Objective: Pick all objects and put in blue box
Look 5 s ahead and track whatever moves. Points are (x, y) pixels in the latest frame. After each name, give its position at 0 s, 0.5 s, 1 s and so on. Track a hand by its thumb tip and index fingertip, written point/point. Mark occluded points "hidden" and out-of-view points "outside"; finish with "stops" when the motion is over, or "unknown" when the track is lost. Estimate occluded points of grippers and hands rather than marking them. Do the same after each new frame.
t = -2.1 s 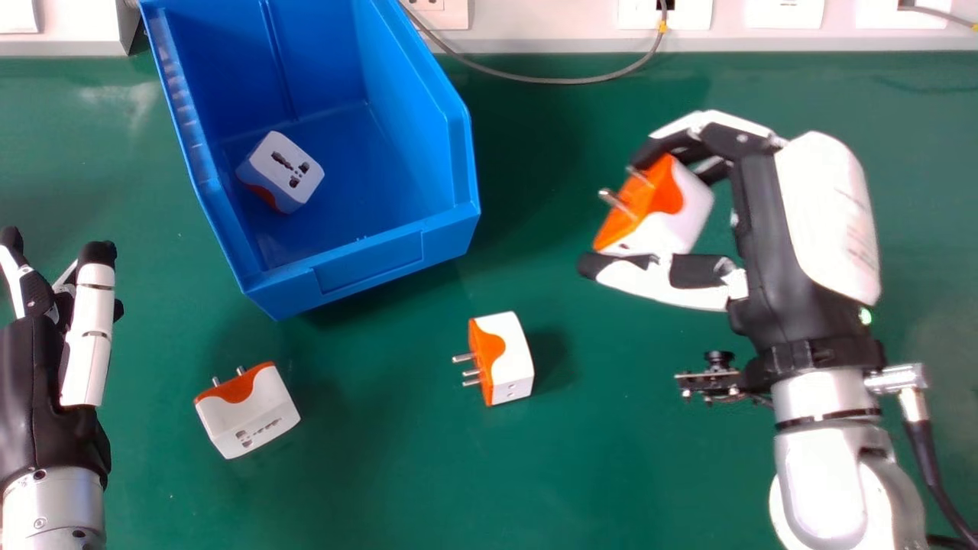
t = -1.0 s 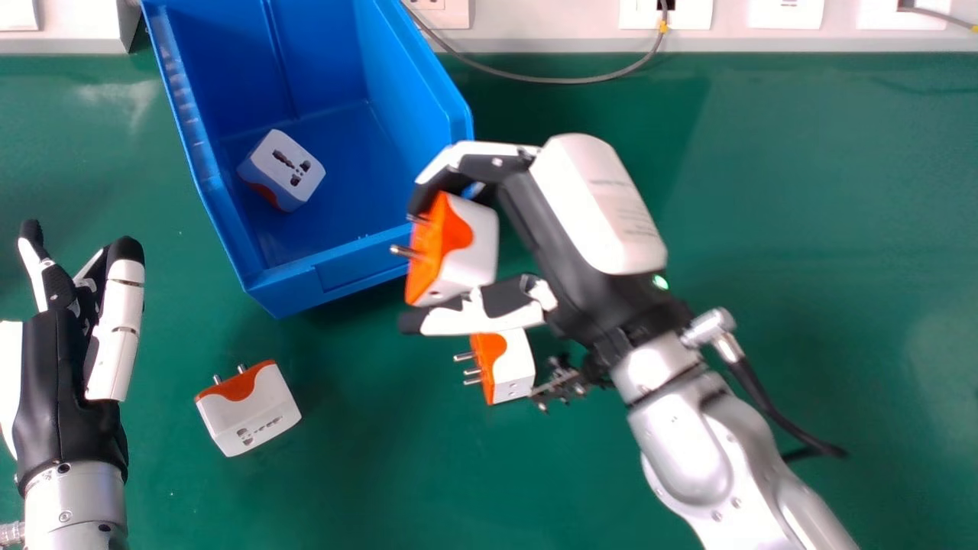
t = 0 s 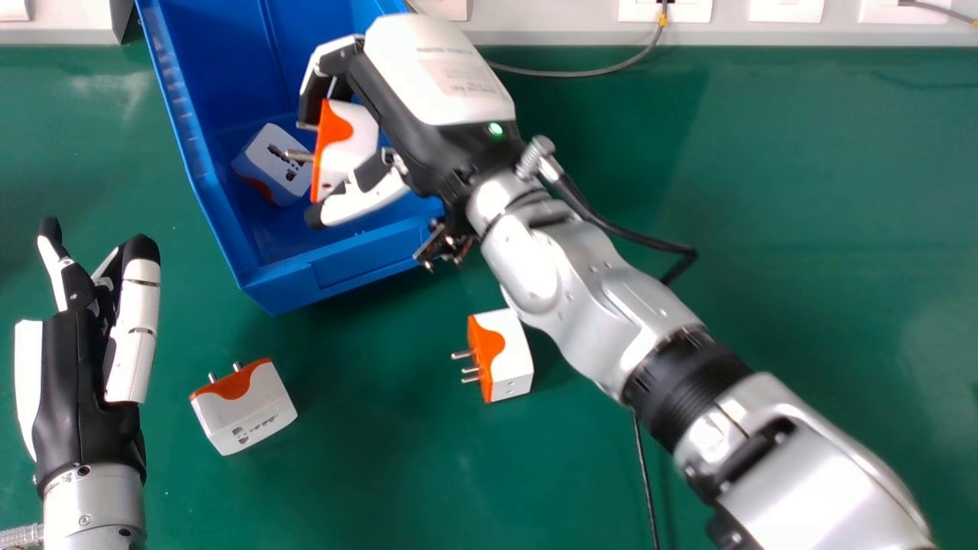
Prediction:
white and orange plug adapter: (345, 153) (355, 141) (364, 130) (369, 125) (354, 149) (340, 172) (337, 176) (349, 150) (355, 139) stops
left robot hand: (142, 243)/(49, 225) (153, 248)/(59, 230) (164, 254)/(70, 235) (174, 257)/(79, 239) (180, 253)/(84, 235) (186, 249)/(90, 230) (191, 245)/(95, 227) (194, 244)/(98, 225) (193, 246)/(98, 227) (186, 241)/(92, 223) (180, 236)/(86, 217)
right robot hand: (313, 217)/(306, 119) (328, 205)/(320, 108) (343, 194)/(335, 97) (350, 185)/(341, 87) (325, 188)/(310, 79) (301, 191)/(280, 72) (271, 188)/(256, 52) (233, 178)/(242, 15) (282, 231)/(299, 14) (394, 338)/(413, 120) (476, 403)/(498, 216)

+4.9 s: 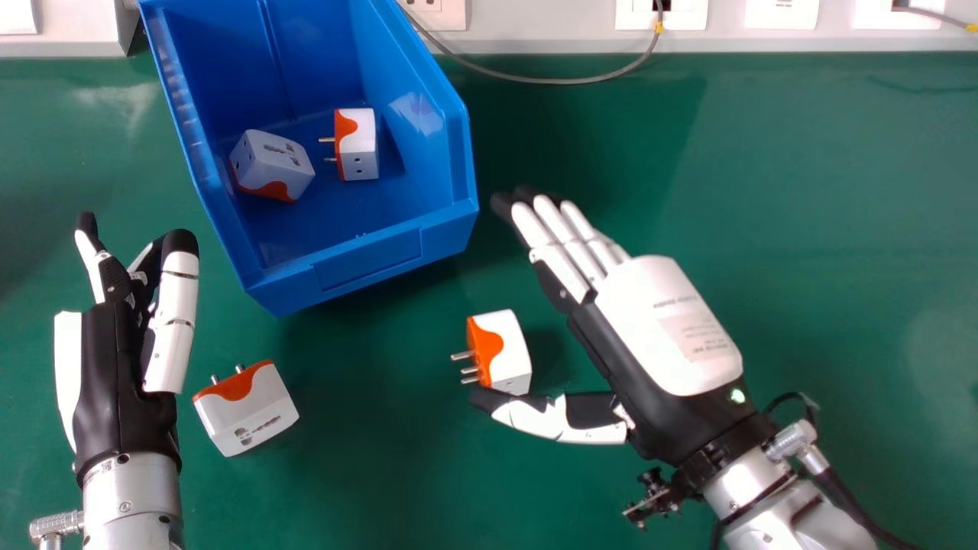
white and orange plug adapter: (498, 357) (498, 357) (498, 357) (498, 357) (501, 354) (498, 359) (492, 350) (488, 336) (490, 344) (502, 368) (499, 362)
left robot hand: (180, 237)/(86, 218) (179, 231)/(86, 212) (177, 229)/(86, 211) (173, 229)/(81, 211) (170, 226)/(78, 209) stops
right robot hand: (477, 397)/(500, 203) (472, 425)/(492, 269) (465, 437)/(458, 296) (484, 417)/(463, 287) (492, 403)/(465, 277) (509, 411)/(466, 302) (494, 394)/(462, 302) (505, 379)/(460, 304) (520, 397)/(464, 309) (536, 426)/(474, 331) (531, 426)/(467, 323)

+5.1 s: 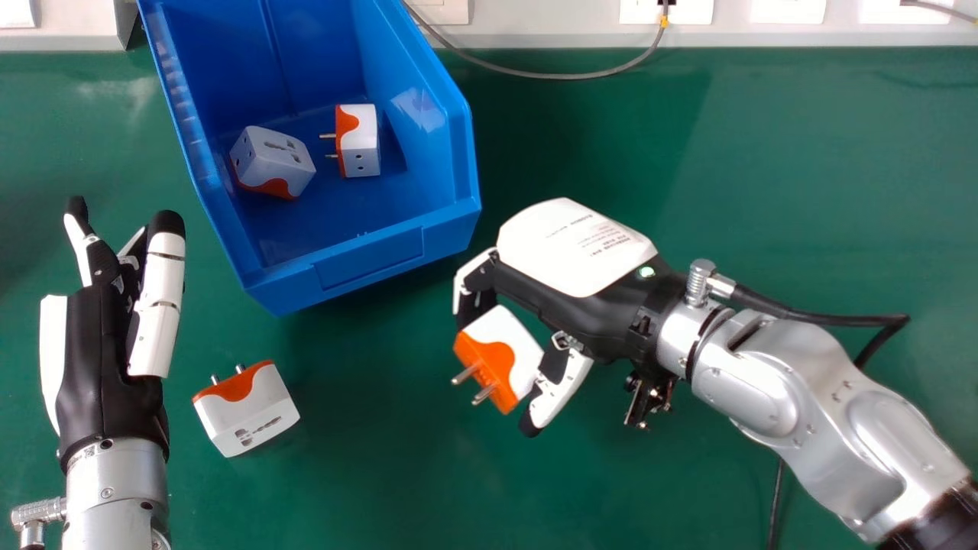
white and orange plug adapter: (498, 359) (385, 266) (299, 157) (290, 108) (321, 108) (318, 99) (318, 145) (344, 167) (350, 170) stops
left robot hand: (168, 218)/(76, 203) (165, 217)/(74, 203) (166, 220)/(76, 206) (168, 225)/(78, 211) (167, 230)/(78, 216) (173, 229)/(80, 217) (177, 223)/(83, 211) (178, 224)/(88, 214) (169, 239)/(83, 229) (152, 244)/(64, 229) (140, 246)/(53, 228)
right robot hand: (529, 425)/(465, 319) (414, 343)/(341, 220) (329, 235)/(262, 106) (320, 182)/(263, 56) (350, 178)/(300, 54) (345, 170)/(300, 42) (309, 166)/(283, 30) (245, 131)/(270, 5) (292, 189)/(324, 5) (315, 385)/(303, 137) (302, 503)/(249, 259)

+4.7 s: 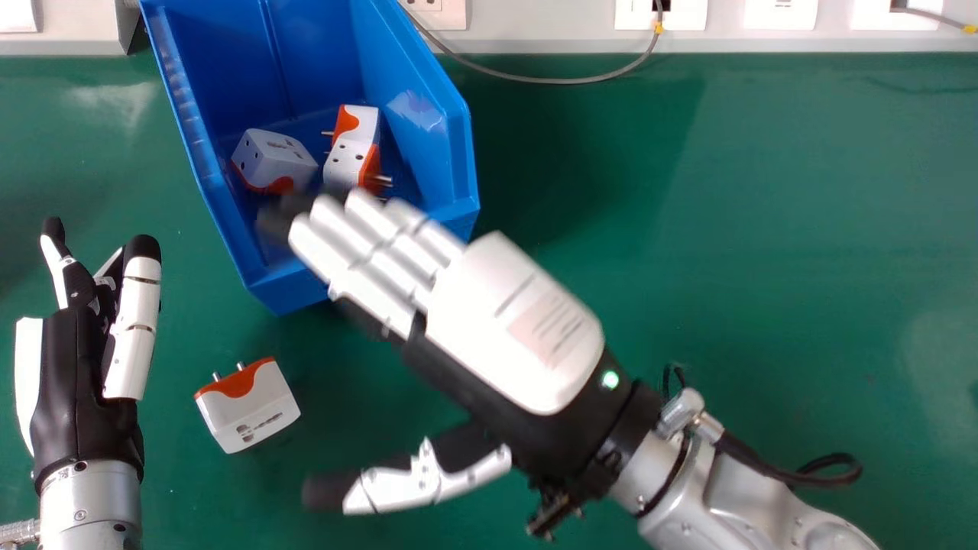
white and orange plug adapter: (246, 405) (246, 406) (245, 407) (244, 408) (244, 408) (244, 408) (244, 408) (246, 408) (263, 425) (291, 440) (319, 445)
left robot hand: (144, 243)/(53, 225) (138, 248)/(53, 231) (132, 252)/(53, 237) (127, 257)/(53, 243) (129, 255)/(54, 240) (131, 252)/(55, 237) (135, 247)/(59, 232) (141, 241)/(66, 225) (146, 235)/(72, 219) stops
right robot hand: (310, 493)/(269, 223) (296, 509)/(236, 283) (282, 524)/(203, 343) (267, 539)/(170, 403) (272, 524)/(179, 391) (276, 509)/(189, 378) (277, 502)/(192, 385) (274, 493)/(195, 388) (290, 482)/(208, 396) (316, 486)/(236, 406) (341, 498)/(270, 412)

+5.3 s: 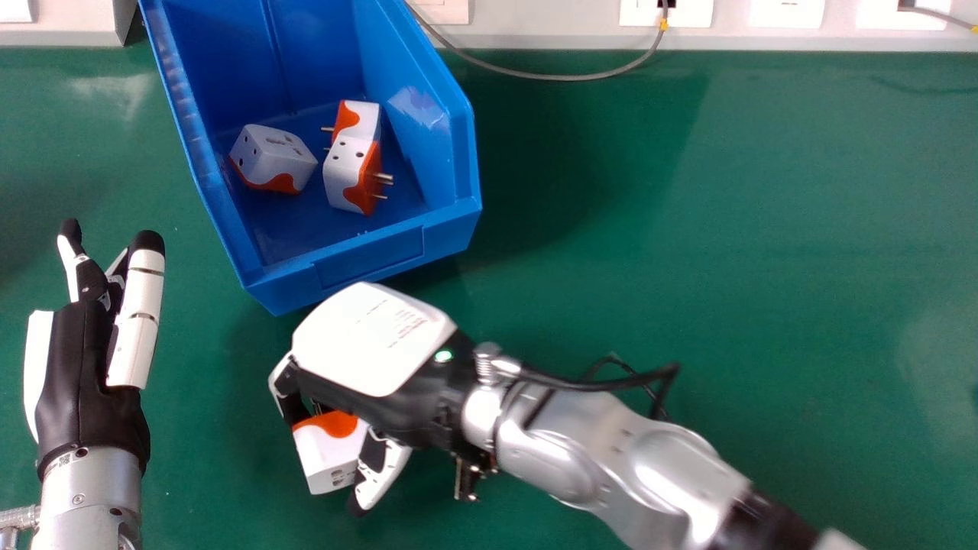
white and orange plug adapter: (336, 448) (315, 332) (294, 215) (274, 99) (293, 121) (313, 140) (301, 194) (303, 202) (304, 211) stops
white and orange plug adapter: (272, 160) (270, 159) (269, 157) (267, 156) (267, 156) (267, 151) (267, 133) (267, 133) (267, 133) (270, 137) (272, 141)
left robot hand: (148, 238)/(70, 226) (150, 240)/(73, 227) (152, 241)/(76, 228) (154, 243)/(80, 229) (160, 243)/(84, 227) (161, 243)/(86, 226) (165, 241)/(90, 227) (171, 240)/(98, 226) (177, 238)/(105, 225) (176, 245)/(103, 227) (174, 252)/(101, 229)
right robot hand: (356, 506)/(290, 416) (333, 393)/(273, 294) (310, 281)/(256, 172) (287, 168)/(238, 50) (321, 182)/(266, 74) (324, 193)/(281, 62) (288, 204)/(252, 5) (302, 222)/(288, 5) (315, 240)/(324, 6) (474, 244)/(518, 82) (633, 249)/(712, 157)

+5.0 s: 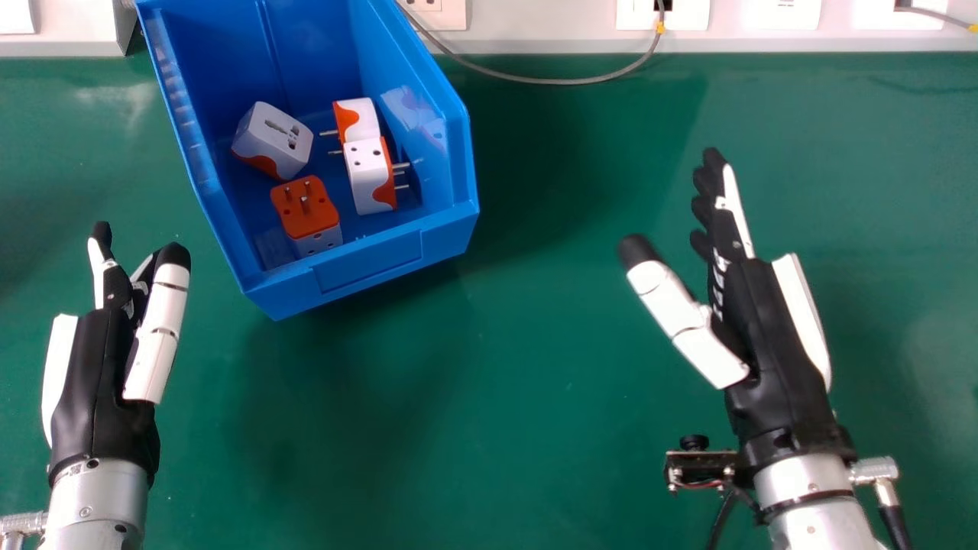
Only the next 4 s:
left robot hand: (174, 252)/(101, 229) (179, 298)/(105, 268) (180, 325)/(105, 289) (178, 324)/(101, 276) (185, 319)/(105, 268) (192, 319)/(108, 263) (194, 324)/(110, 266) (195, 336)/(112, 280) (197, 341)/(112, 284)
right robot hand: (633, 249)/(712, 157) (735, 251)/(750, 199) (778, 271)/(763, 233) (777, 274)/(765, 231) (769, 269)/(762, 219) (769, 264)/(766, 215) (771, 265)/(766, 216) (770, 267)/(762, 222) (767, 267)/(760, 225)

